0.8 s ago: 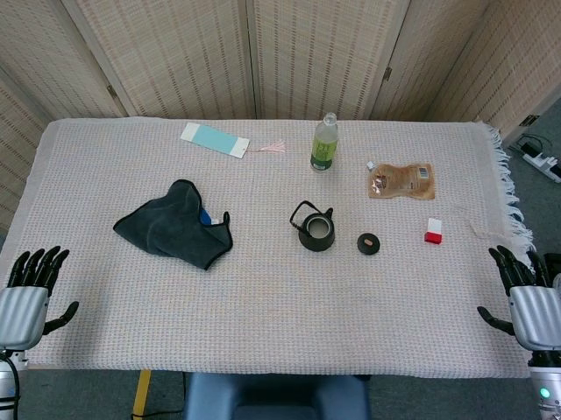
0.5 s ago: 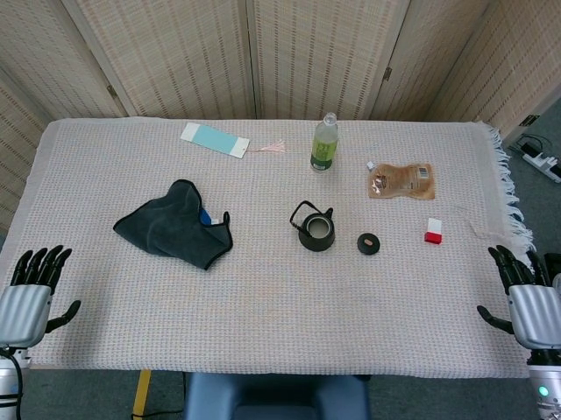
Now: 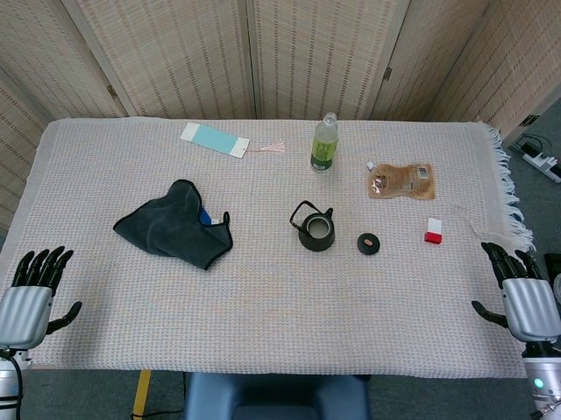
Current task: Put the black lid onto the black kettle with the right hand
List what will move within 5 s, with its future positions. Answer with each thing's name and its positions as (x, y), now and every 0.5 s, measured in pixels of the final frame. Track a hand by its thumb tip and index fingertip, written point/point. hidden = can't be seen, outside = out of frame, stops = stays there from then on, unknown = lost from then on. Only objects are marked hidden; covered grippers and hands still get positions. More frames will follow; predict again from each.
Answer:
black round lid: (368, 244) (368, 244) (368, 244) (368, 244) (368, 244) (368, 244) (366, 243) (349, 234) (329, 226) (321, 225) (318, 226)
left robot hand: (80, 304)/(72, 251) (75, 306)/(68, 255) (68, 310)/(60, 261) (70, 311)/(63, 263) (70, 311)/(63, 265) (66, 311)/(59, 265) (63, 313)/(56, 266) (61, 313)/(53, 267) stops
right robot hand: (473, 302)/(482, 243) (424, 279)/(413, 231) (383, 259)/(368, 222) (378, 261)/(362, 226) (373, 261)/(357, 227) (369, 258)/(355, 227) (366, 256)/(354, 230) (348, 247)/(336, 223) (329, 239)/(317, 215) (321, 238)/(306, 210) (324, 241)/(306, 208)

